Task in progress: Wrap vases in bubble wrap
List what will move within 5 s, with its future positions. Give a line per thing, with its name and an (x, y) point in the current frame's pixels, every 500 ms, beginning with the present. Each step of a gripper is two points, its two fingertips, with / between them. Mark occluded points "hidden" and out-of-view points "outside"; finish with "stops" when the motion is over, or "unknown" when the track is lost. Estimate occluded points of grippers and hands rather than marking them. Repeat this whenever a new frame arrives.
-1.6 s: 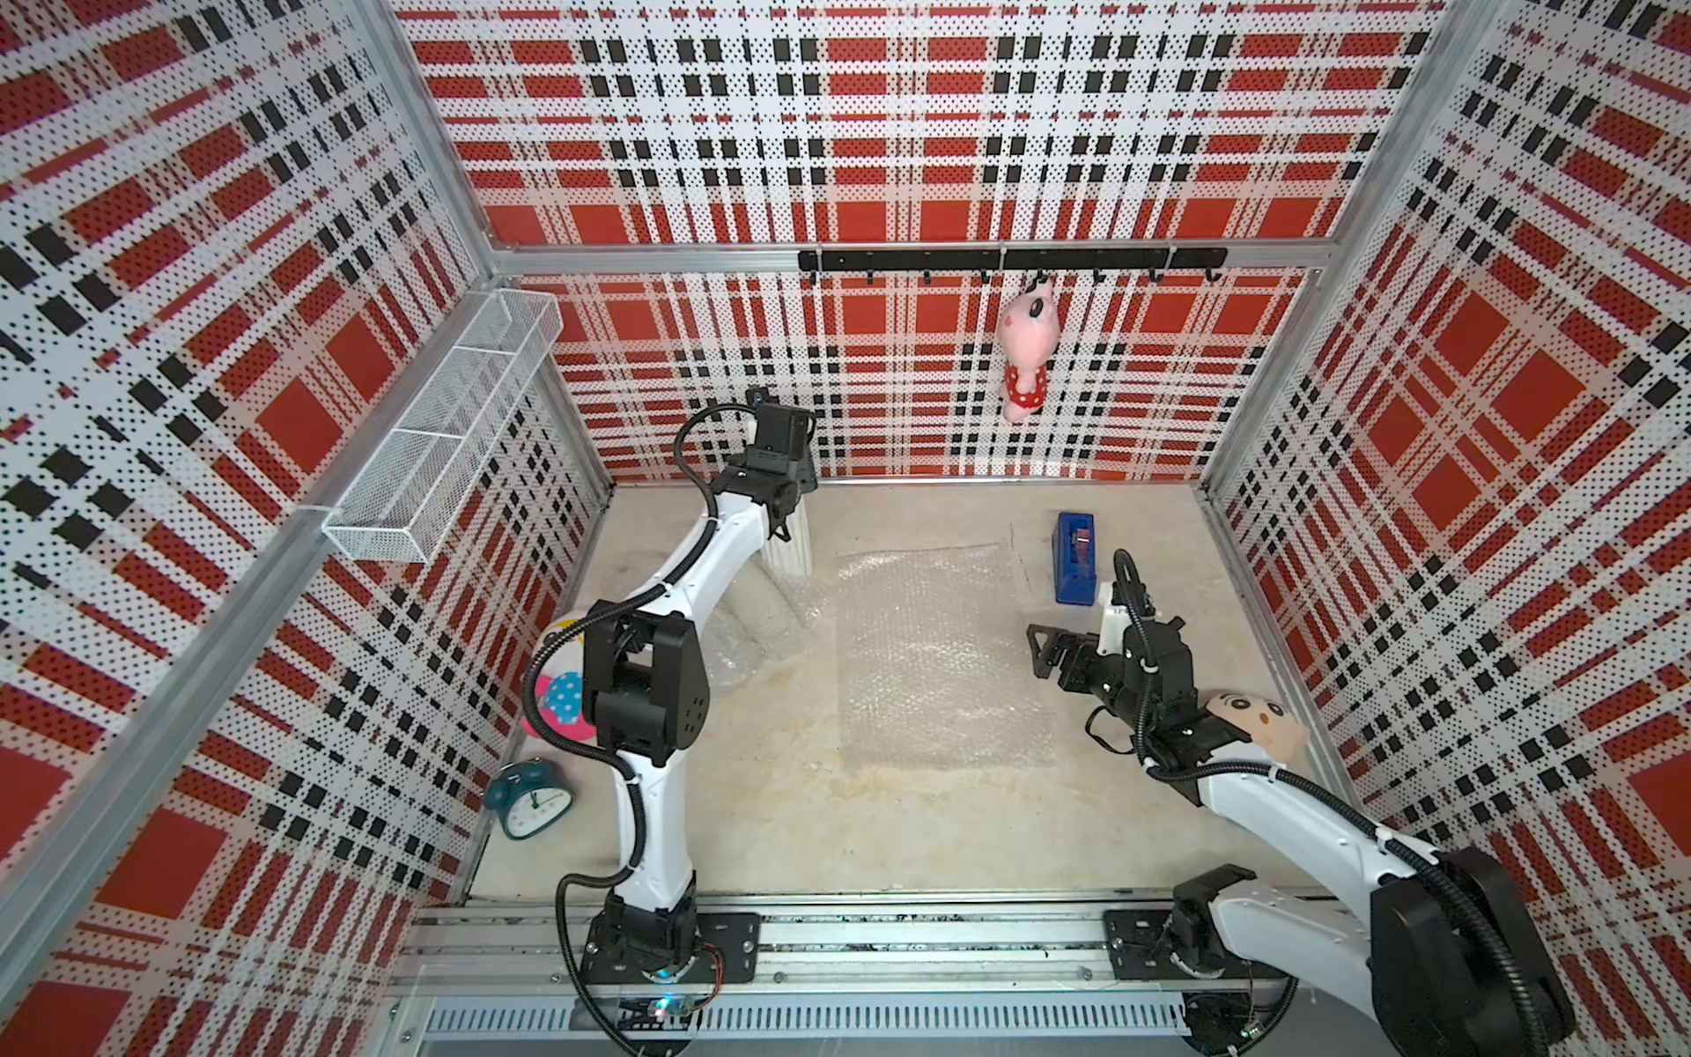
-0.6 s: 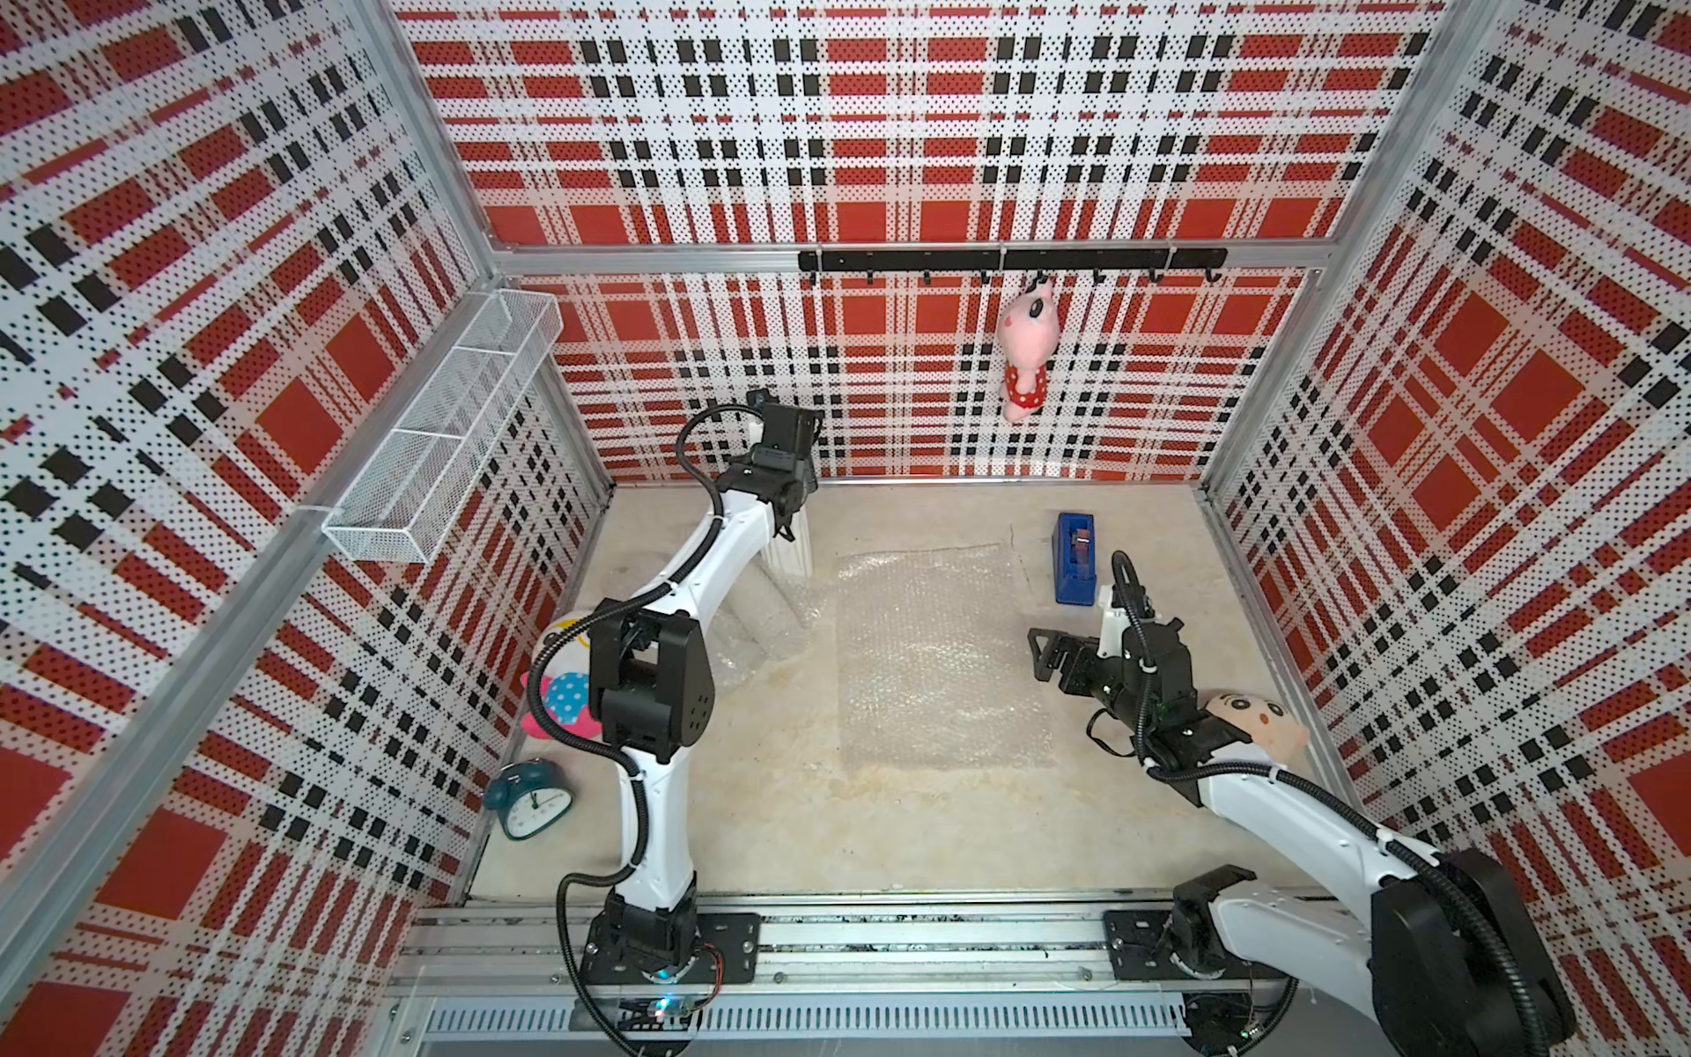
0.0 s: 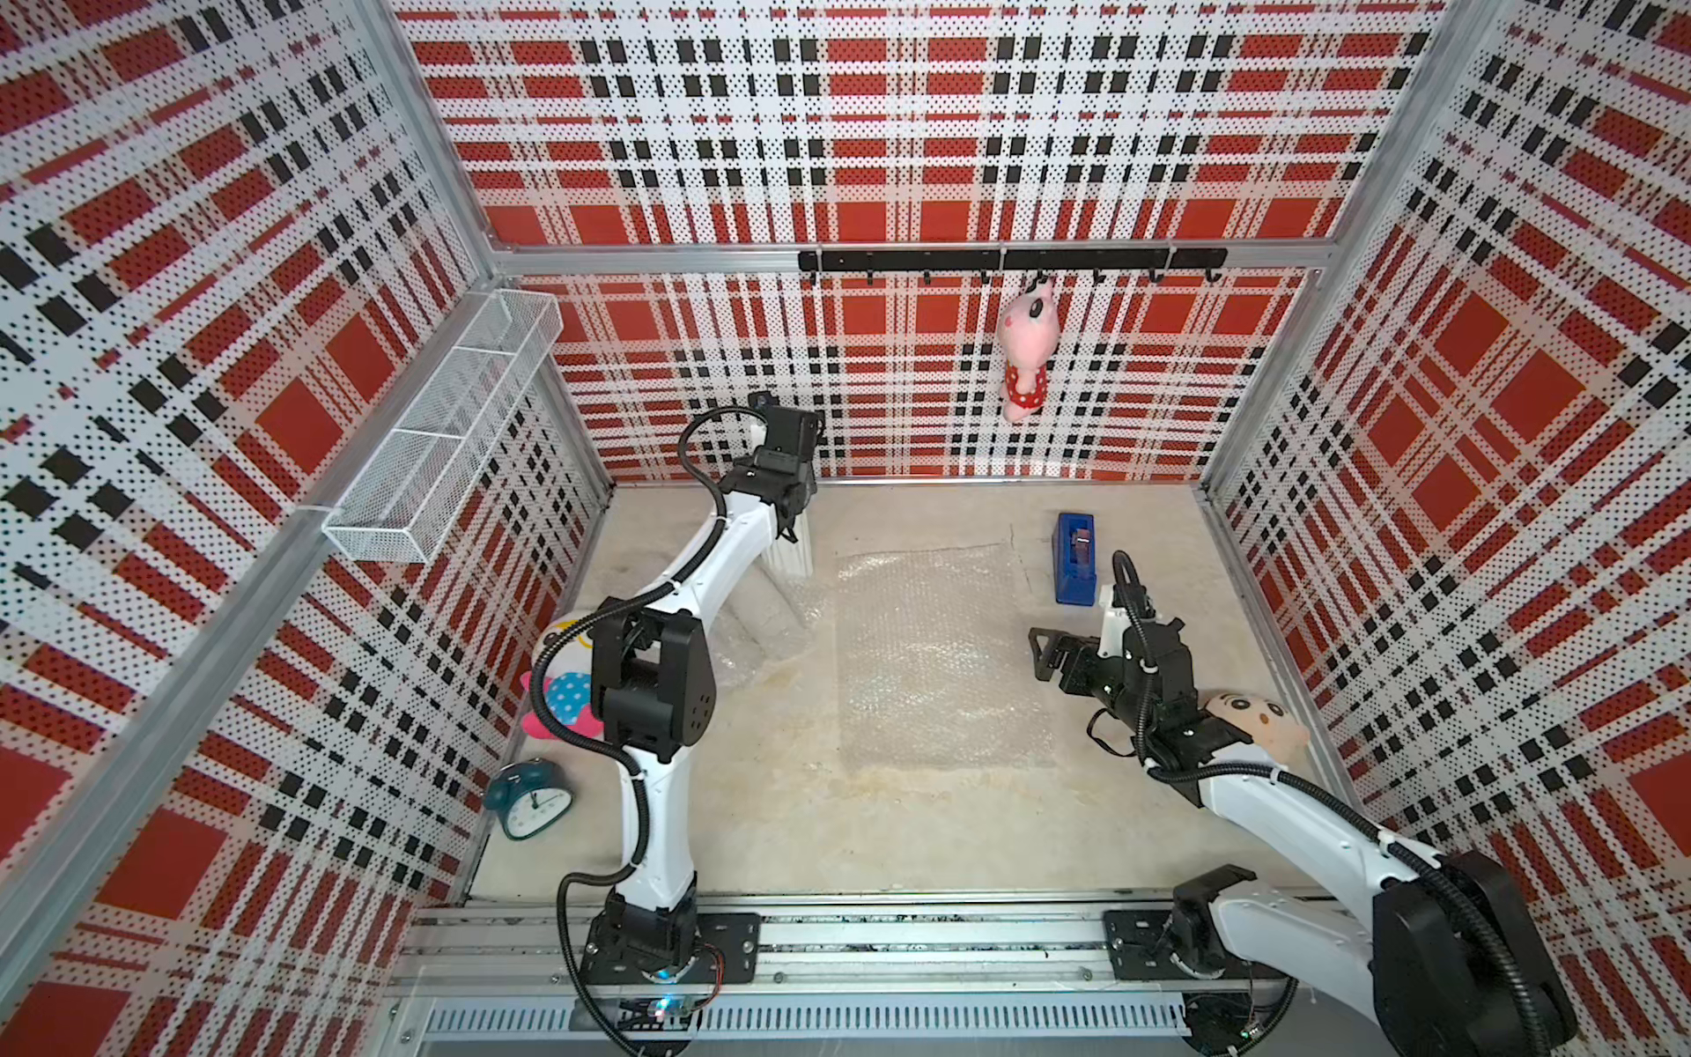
white ribbed vase: (790, 547) (849, 585) (908, 623) (967, 661) (961, 640) (947, 658) (938, 693) (938, 711) (937, 715) (936, 709) (943, 684)
robot's left gripper: (751, 470)/(790, 462) (790, 456)/(832, 449) (877, 481)/(923, 480) (935, 568)/(978, 571) (929, 565)/(971, 564) (831, 555)/(886, 540) (762, 645)/(810, 627) (801, 684)/(846, 672) (805, 687)/(849, 675) (810, 692)/(854, 681) (822, 690)/(867, 680)
robot's right gripper: (1034, 631)/(1090, 641) (1010, 625)/(1062, 619) (975, 627)/(1020, 593) (946, 650)/(987, 600) (941, 655)/(975, 611) (948, 674)/(976, 624) (956, 730)/(961, 672) (965, 736)/(962, 678) (957, 735)/(952, 677) (955, 734)/(951, 675) (951, 715)/(954, 648)

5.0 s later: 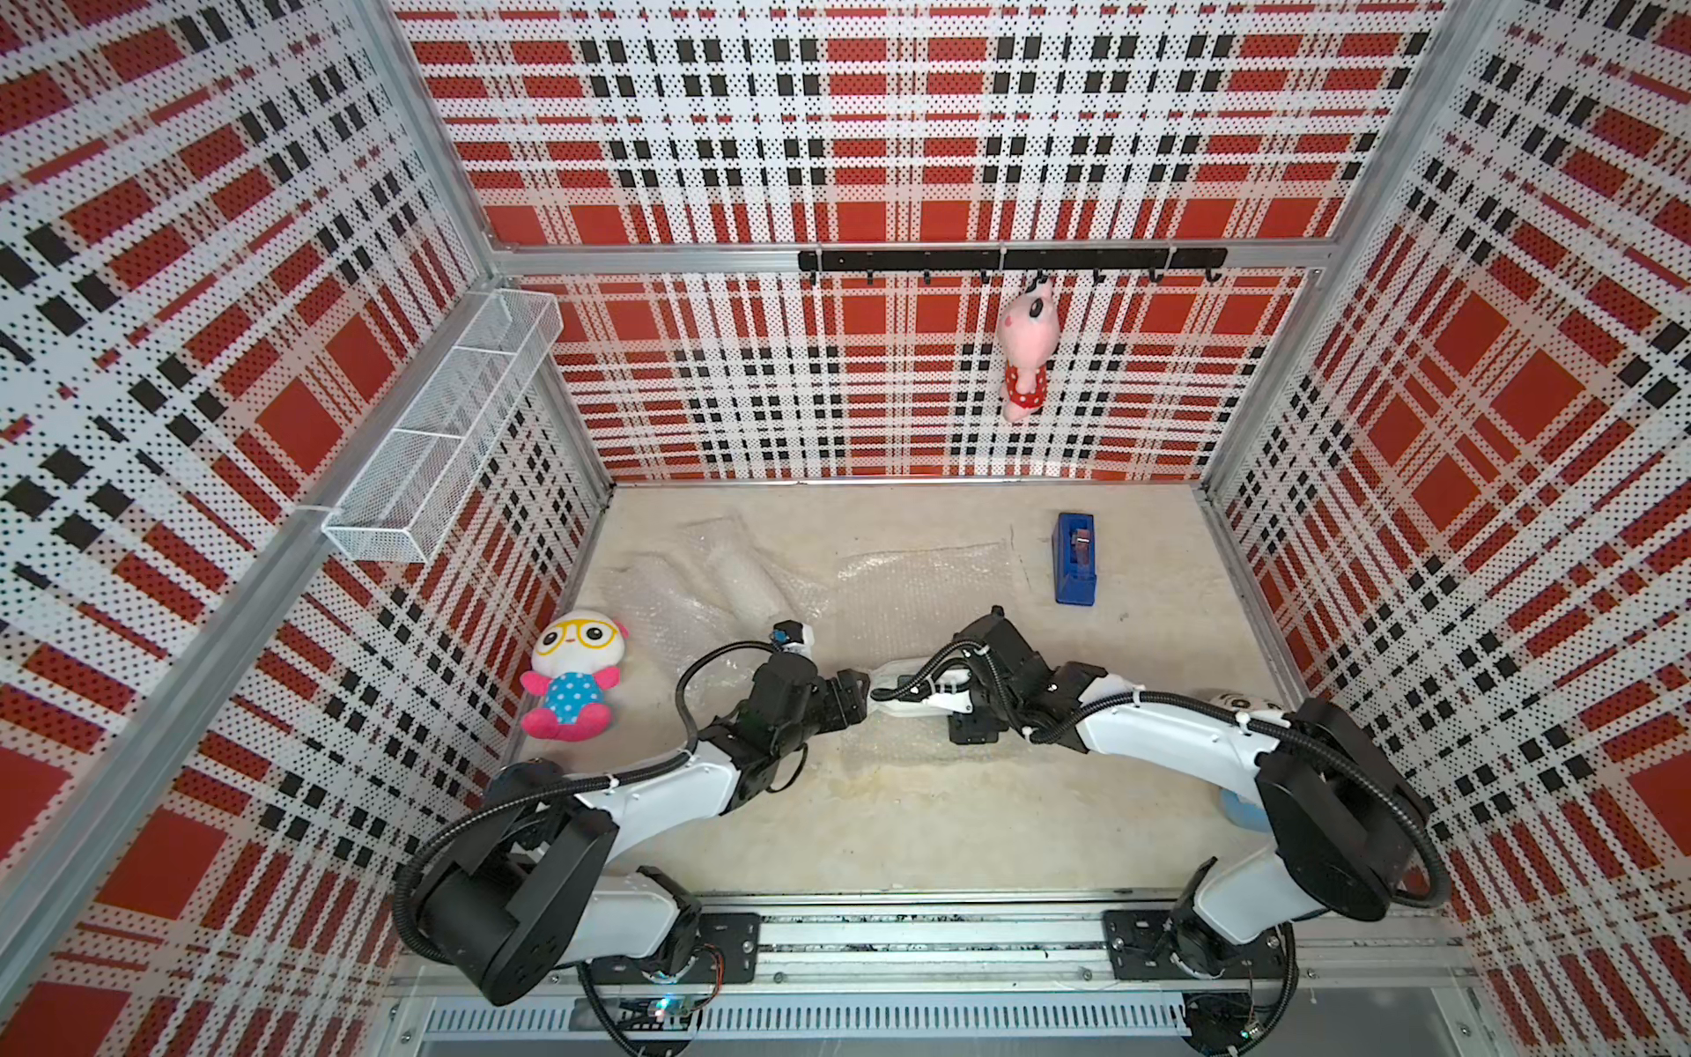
white ribbed vase: (943, 684) (948, 677) (951, 671) (951, 670) (951, 669) (950, 669) (941, 670) (938, 667) (942, 661) (943, 655) (942, 647)
bubble wrap sheet: (938, 653) (938, 651) (938, 649) (937, 642) (936, 636) (935, 629) (934, 623) (933, 620) stops
robot's left gripper: (822, 690)/(867, 680) (829, 680)/(874, 672) (830, 676)/(876, 668) (835, 662)/(882, 654) (841, 653)/(889, 649) (840, 649)/(889, 646) (809, 629)/(861, 620) (833, 651)/(886, 644) (838, 675)/(886, 666) (843, 663)/(888, 655) (843, 657)/(887, 649)
robot's right gripper: (951, 715)/(954, 648) (944, 743)/(950, 685) (954, 779)/(955, 742) (957, 755)/(958, 752) (954, 696)/(955, 694) (954, 672)/(955, 668) (954, 664)/(958, 648) (952, 654)/(958, 635) (948, 641)/(957, 619) (943, 632)/(952, 610) (954, 625)/(973, 584)

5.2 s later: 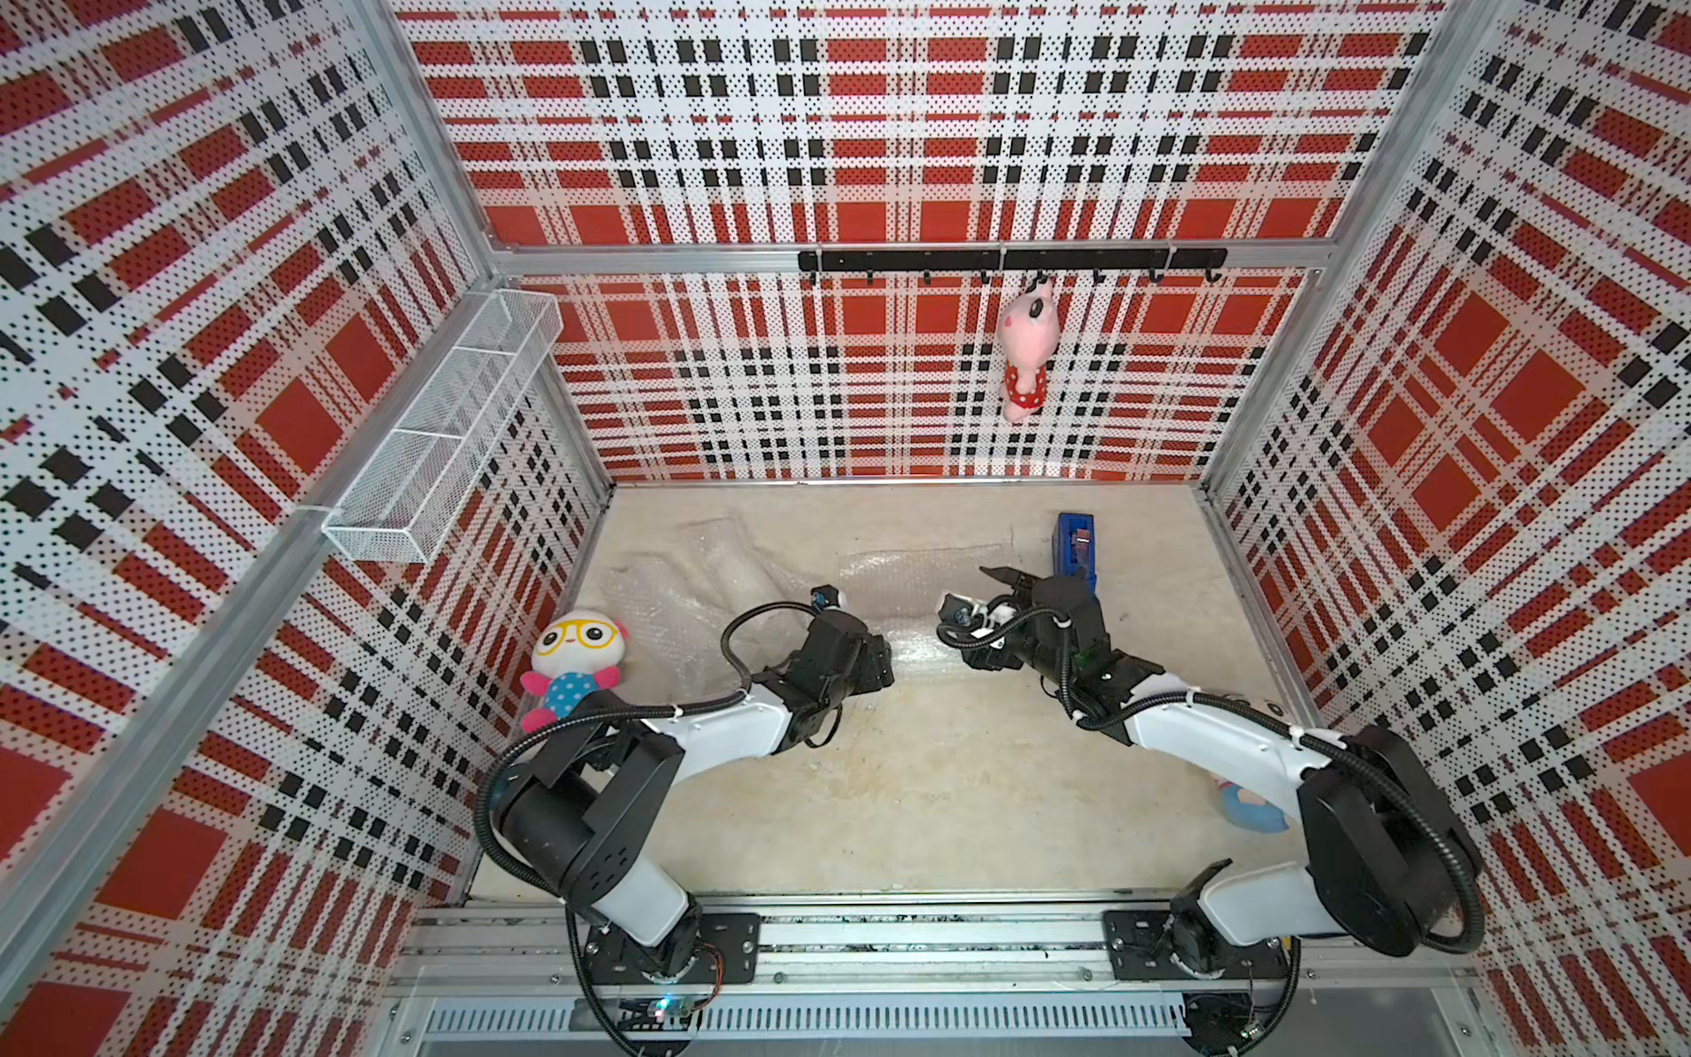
white ribbed vase: (941, 645) (941, 642) (938, 642) (935, 637) (924, 646) (914, 657) (912, 675) (911, 685) stops
bubble wrap sheet: (933, 608) (933, 608) (933, 608) (933, 608) (924, 627) (916, 648) (912, 671) (912, 680) stops
robot's left gripper: (843, 657)/(886, 649) (840, 656)/(884, 647) (833, 653)/(876, 643) (824, 643)/(867, 633) (785, 627)/(831, 611) (795, 649)/(841, 634) (820, 639)/(870, 625) (825, 636)/(876, 621) stops
robot's right gripper: (957, 628)/(981, 571) (952, 684)/(957, 619) (951, 682)/(952, 620) (949, 668)/(951, 615) (932, 676)/(946, 625) (911, 691)/(944, 653) (889, 691)/(927, 674) (876, 690)/(912, 679) (875, 688)/(913, 678) (877, 687)/(920, 669) (900, 688)/(948, 667)

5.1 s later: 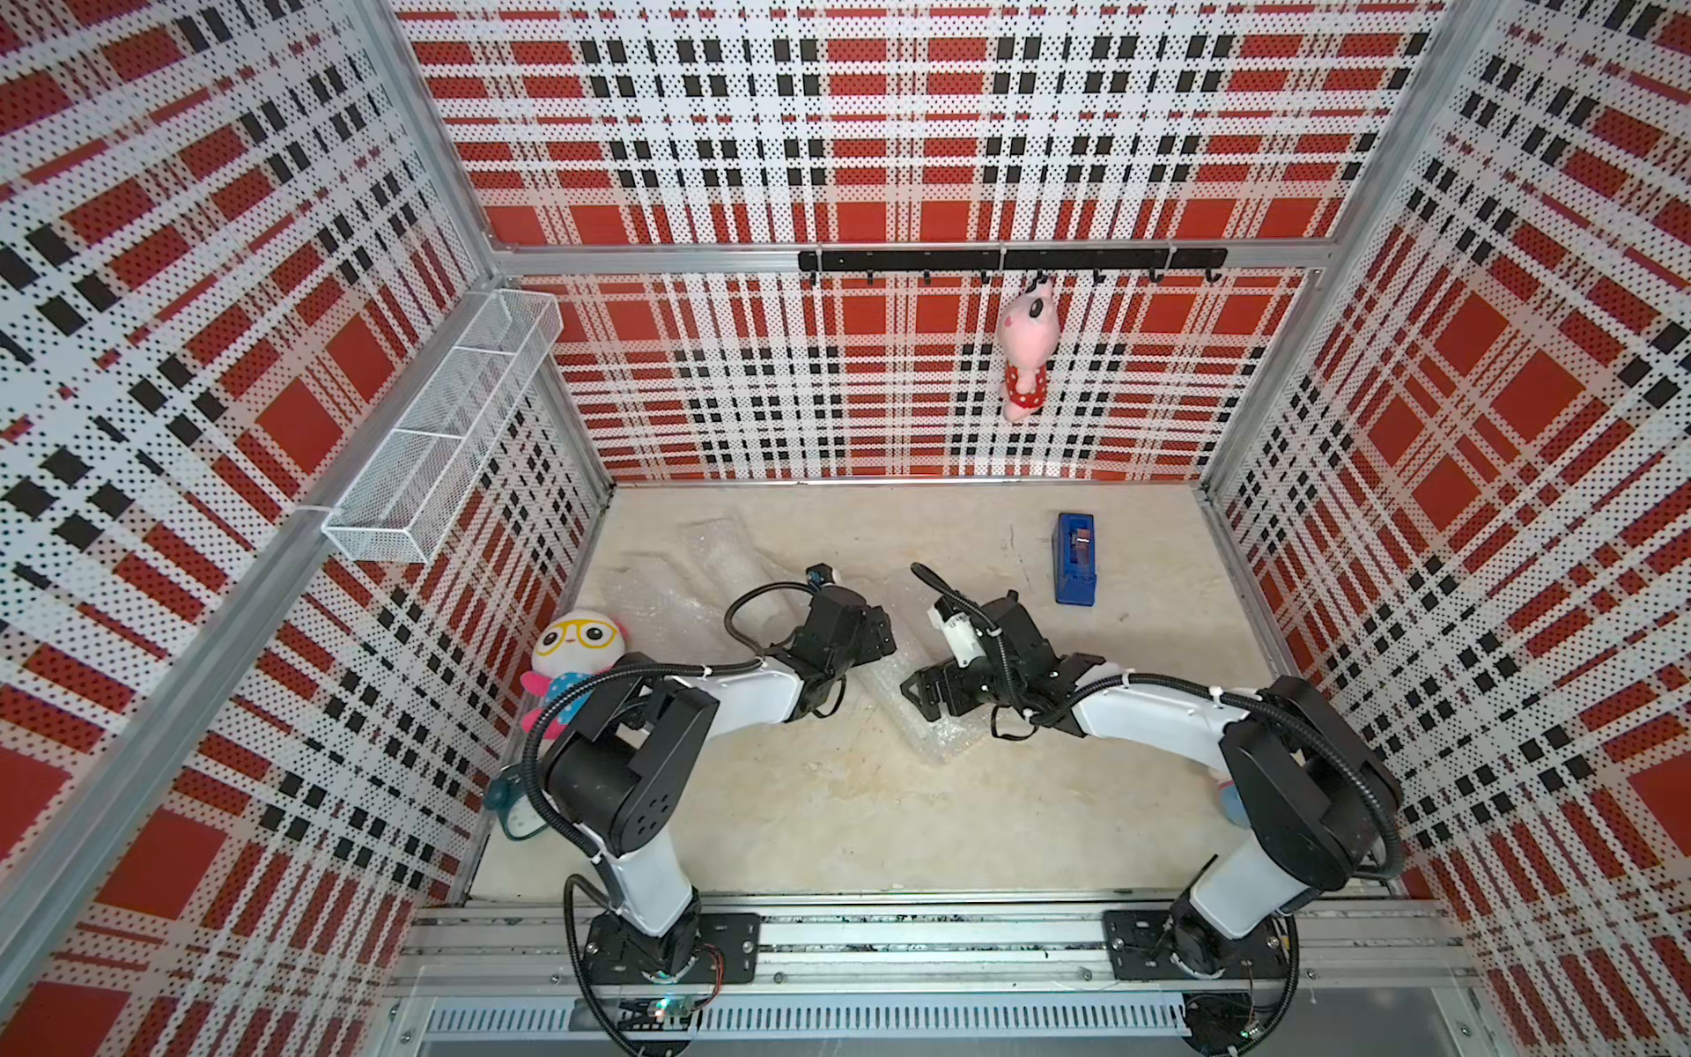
white ribbed vase: (906, 692) (906, 687) (906, 684) (906, 680) (910, 681) (915, 685) (918, 686) (931, 685) stops
bubble wrap sheet: (909, 687) (909, 684) (909, 682) (909, 680) (912, 680) (918, 682) (925, 684) (938, 682) stops
robot's left gripper: (837, 635)/(885, 621) (841, 633)/(889, 620) (840, 633)/(889, 620) (838, 633)/(891, 619) (846, 609)/(901, 596) (856, 632)/(913, 623) (864, 634)/(922, 628) (876, 626)/(935, 625) (897, 615)/(956, 619) stops
robot's right gripper: (905, 687)/(954, 665) (899, 711)/(953, 676) (889, 709)/(942, 678) (891, 705)/(936, 686) (909, 695)/(947, 691) (915, 687)/(943, 693) (917, 688)/(951, 693) (990, 658)/(1020, 665) (981, 666)/(1001, 674) (974, 666)/(983, 670) (963, 665)/(967, 666)

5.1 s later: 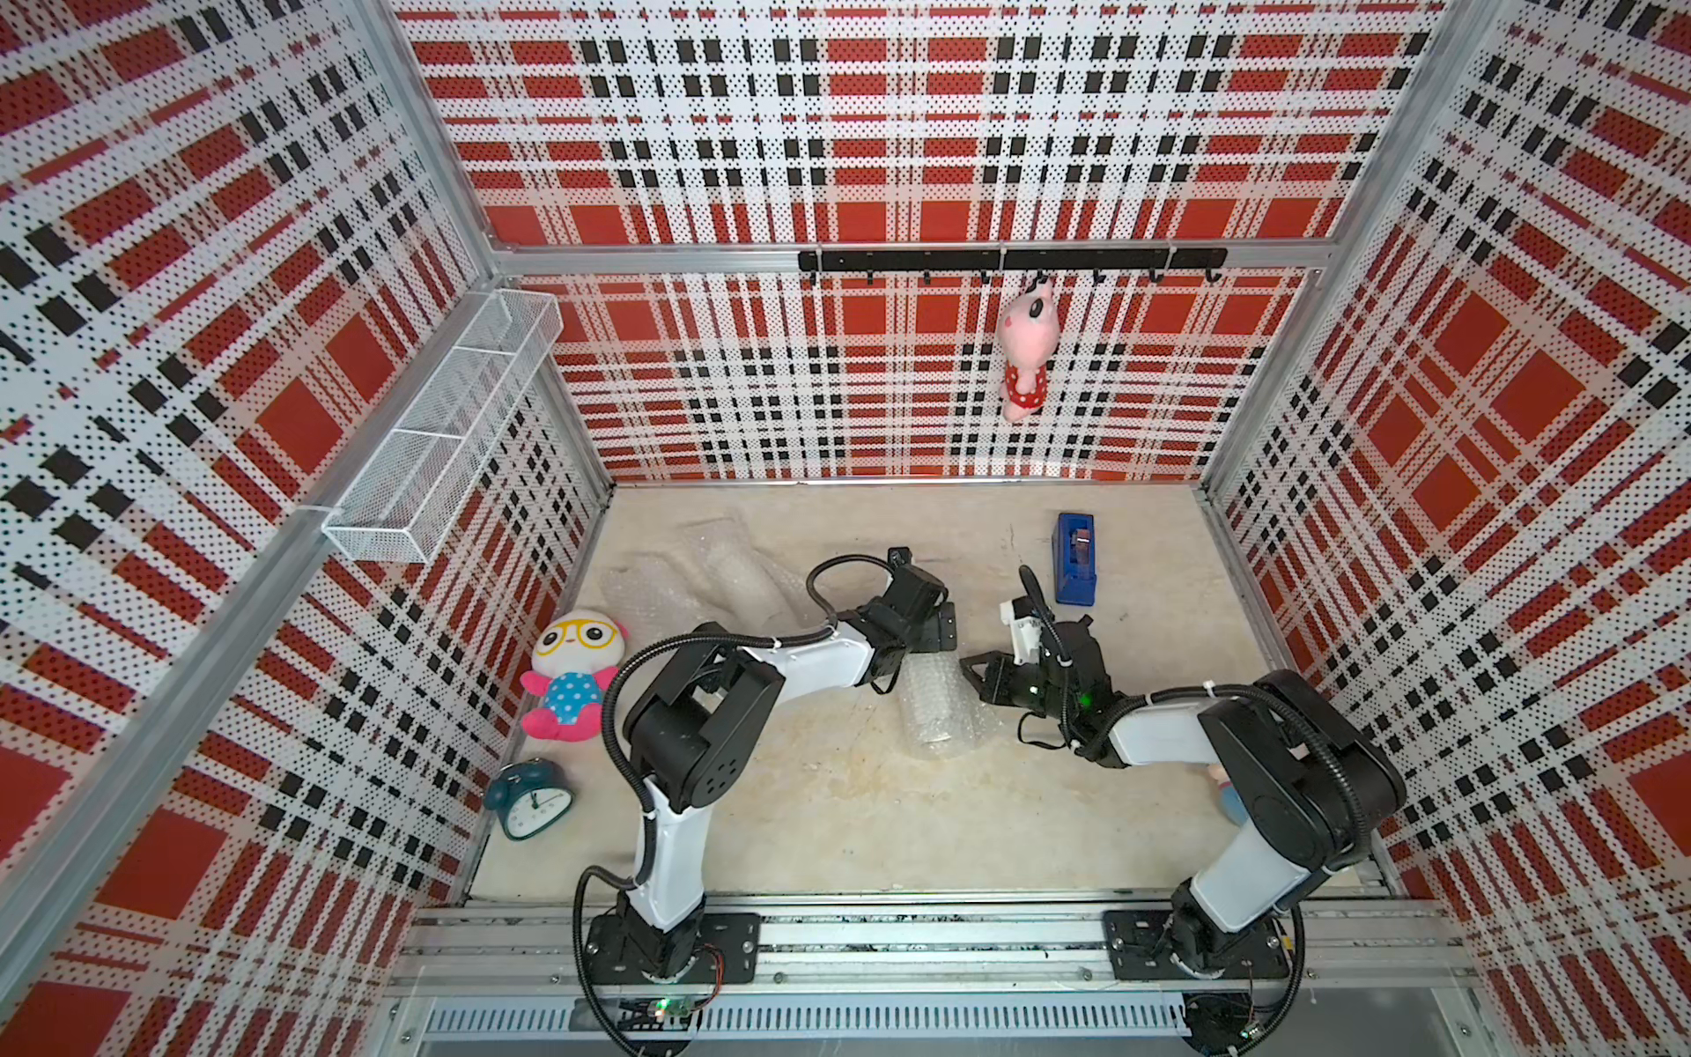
robot's right gripper: (958, 665)/(962, 666) (952, 665)/(955, 665) (948, 664)/(952, 664) (945, 663)/(949, 663) (942, 661)/(946, 661) (934, 658)/(939, 657) (931, 657)/(937, 657) (931, 659)/(942, 658) (986, 621)/(1011, 620) (1088, 579)/(1109, 587) (1091, 561)/(1104, 569)

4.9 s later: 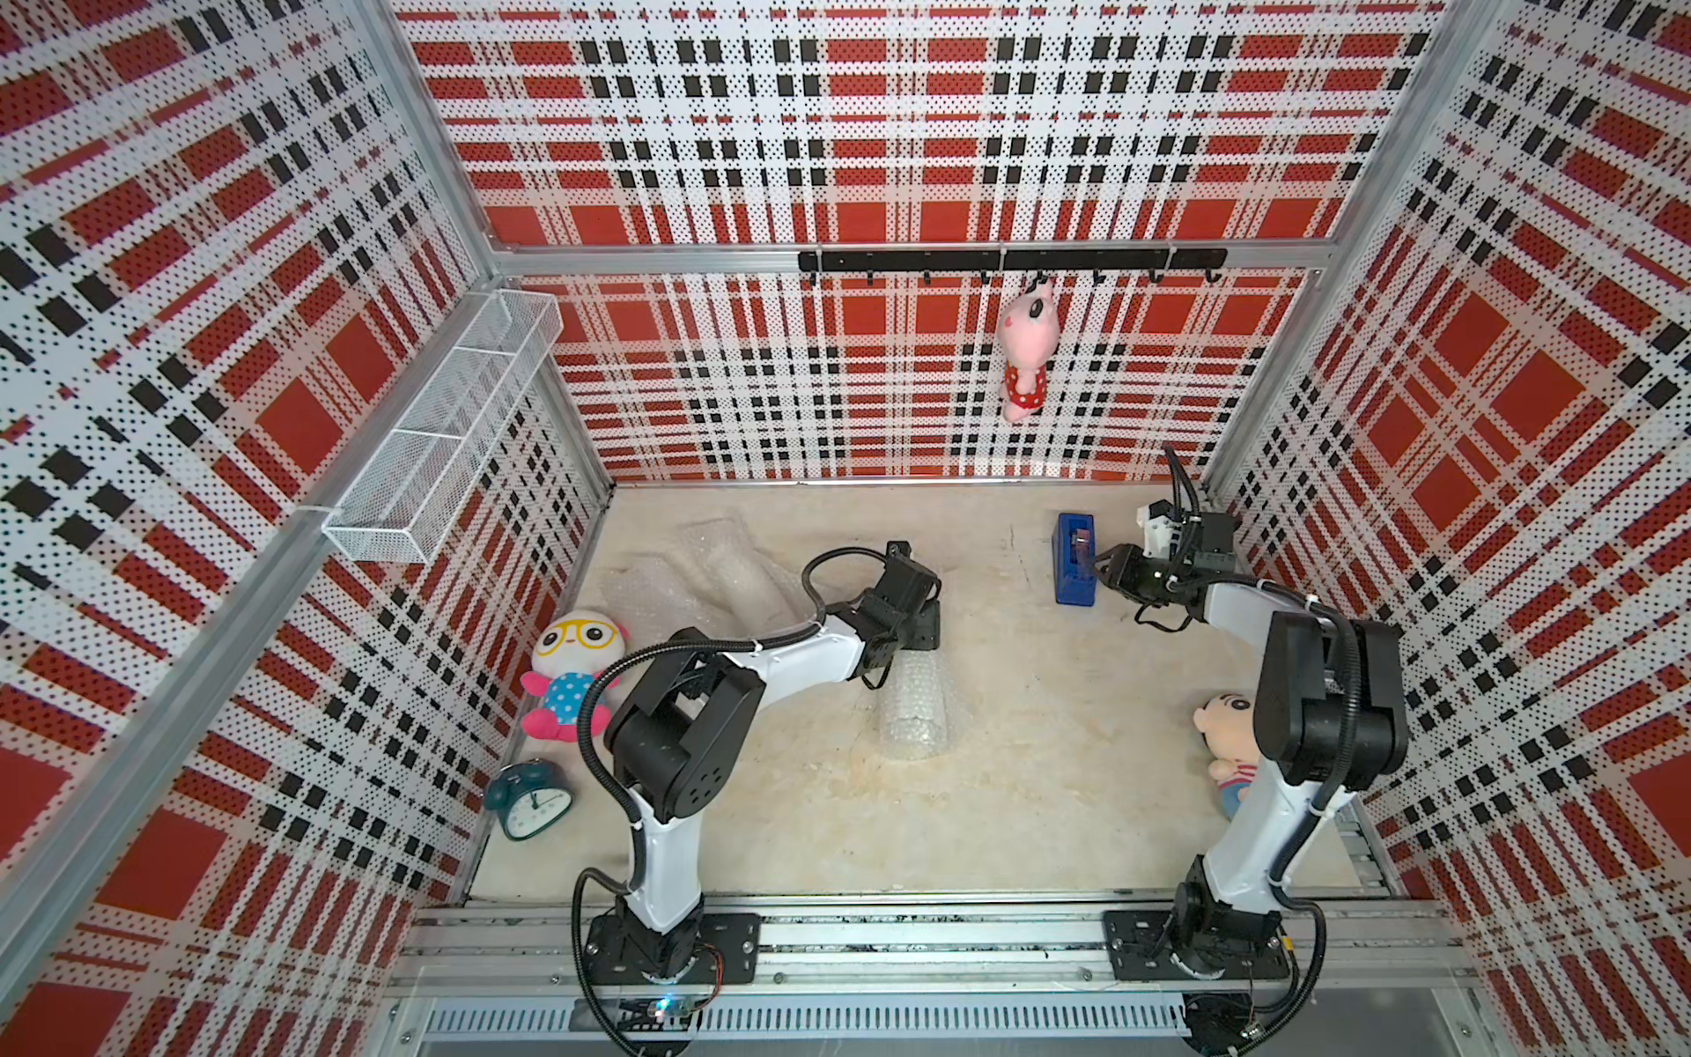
robot's right gripper: (1091, 561)/(1104, 569) (1085, 563)/(1095, 569) (1082, 562)/(1090, 568) (1079, 559)/(1084, 564) (1079, 558)/(1083, 562) (1079, 557)/(1080, 558) (1080, 566)/(1081, 567) (1086, 559)/(1086, 560) (1084, 596)/(1084, 597) (1080, 613)/(1081, 614) (1060, 601)/(1061, 602)

